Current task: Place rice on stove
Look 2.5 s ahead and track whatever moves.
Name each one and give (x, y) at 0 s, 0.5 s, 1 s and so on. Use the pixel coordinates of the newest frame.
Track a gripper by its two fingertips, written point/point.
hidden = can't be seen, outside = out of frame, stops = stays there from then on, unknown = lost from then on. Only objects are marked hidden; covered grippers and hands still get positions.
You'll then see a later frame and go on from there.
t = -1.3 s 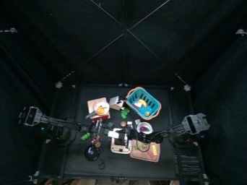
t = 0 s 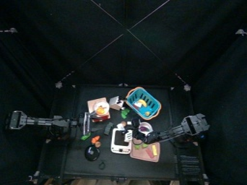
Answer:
white slotted spatula: (125, 132) (123, 130) (123, 137) (121, 139) stops
right gripper: (122, 133)/(122, 131) (120, 130)/(120, 128) (120, 137)/(120, 135) (118, 139)/(118, 137) stops

